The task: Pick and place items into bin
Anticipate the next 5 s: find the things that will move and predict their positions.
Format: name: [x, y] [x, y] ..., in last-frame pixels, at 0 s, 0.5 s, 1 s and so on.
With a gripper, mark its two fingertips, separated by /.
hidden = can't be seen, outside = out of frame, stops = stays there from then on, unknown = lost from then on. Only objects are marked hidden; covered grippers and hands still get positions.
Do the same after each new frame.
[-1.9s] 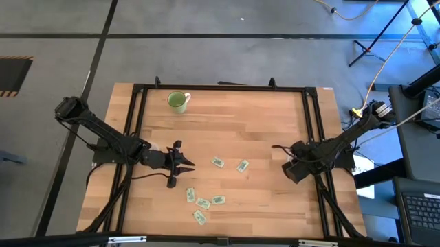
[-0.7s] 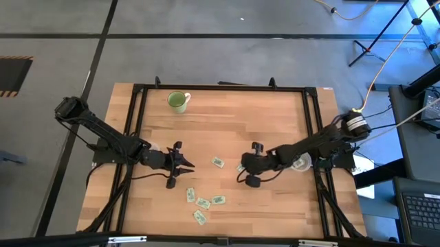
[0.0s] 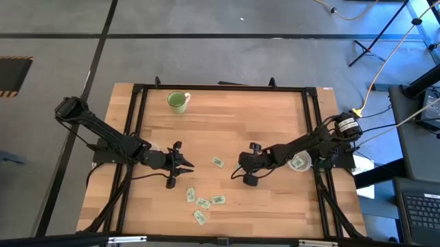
robot's left gripper: [194, 167]/[194, 171] [193, 168]/[193, 171] [191, 172]/[191, 176] [192, 172]/[191, 176] [192, 172]/[191, 175] [192, 172]/[191, 176] [191, 179]/[190, 183] [189, 197]/[186, 201] [193, 197]/[189, 202] [192, 192]/[190, 196] [191, 193]/[190, 194]
robot's right gripper: [244, 166]/[244, 165] [246, 166]/[246, 166] [280, 165]/[280, 165] [299, 159]/[299, 159] [299, 163]/[299, 163] [298, 162]/[301, 162] [286, 154]/[291, 153] [281, 154]/[287, 152] stops

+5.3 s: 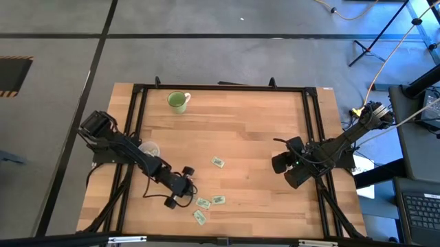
pale green packet: [190, 193] [177, 178] hidden hidden hidden hidden hidden hidden hidden hidden [149, 153]
robot's left gripper: [190, 194]/[190, 195] [178, 179]/[178, 179] [156, 155]/[156, 155] [159, 148]/[159, 148] [156, 152]/[156, 152] [149, 149]/[149, 149] [148, 151]/[149, 151] [148, 151]/[148, 152] [152, 149]/[154, 152] [194, 179]/[193, 182] [200, 198]/[199, 201]

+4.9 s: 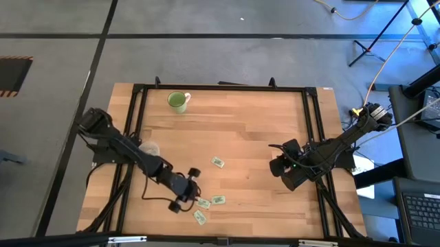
pale green packet: [203, 203] [203, 203] [204, 204] [201, 202] [187, 174] hidden hidden hidden hidden hidden hidden
robot's left gripper: [200, 197]/[198, 200] [202, 202]/[200, 205] [202, 202]/[200, 204] [198, 203]/[198, 204] [185, 176]/[185, 176] [151, 150]/[151, 151] [150, 152]/[150, 152] [149, 154]/[149, 154] [149, 156]/[149, 156] [148, 155]/[150, 156] [163, 157]/[164, 159]

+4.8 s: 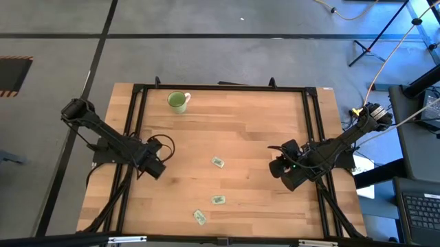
robot's left gripper: [148, 154]/[150, 155] [191, 182]/[191, 184] [198, 203]/[195, 208] [199, 212]/[196, 216] [200, 213]/[196, 217] [199, 212]/[197, 214] [194, 210]/[193, 211] [173, 165]/[173, 166] [149, 154]/[150, 154] stops

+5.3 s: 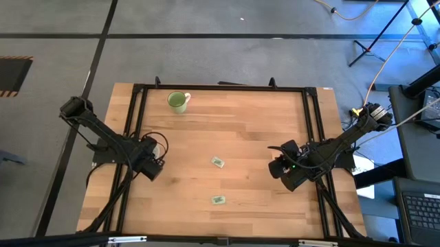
robot's left gripper: [148, 155]/[148, 155] [147, 153]/[150, 154] [184, 156]/[185, 160] [213, 186]/[212, 190] [217, 194]/[215, 198] [217, 197]/[216, 201] [215, 199]/[215, 199] [190, 179]/[190, 179] [154, 151]/[154, 151] [148, 155]/[148, 155] [149, 155]/[149, 155]

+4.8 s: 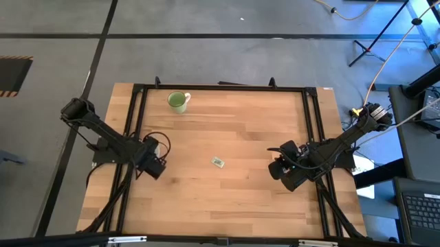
pale green packet: [218, 162] [218, 162] [218, 162] [218, 162] [218, 162] [218, 162] [218, 161] [222, 157] [228, 152] [234, 148] [260, 138]
robot's left gripper: [149, 155]/[149, 155] [148, 156]/[149, 157] [152, 144]/[155, 146] [177, 149]/[179, 153] [195, 170]/[196, 174] [203, 153]/[202, 158] [187, 138]/[187, 143] [173, 131]/[173, 135] [170, 131]/[170, 135] [168, 120]/[169, 124] [166, 110]/[167, 111]
robot's right gripper: [275, 159]/[280, 156] [275, 159]/[280, 157] [269, 163]/[273, 159] [236, 170]/[238, 164] [221, 165]/[223, 160] [221, 165]/[222, 159] [220, 165]/[221, 160] [222, 163]/[222, 162] [223, 161]/[223, 161] [234, 150]/[234, 150] [260, 142]/[260, 141]

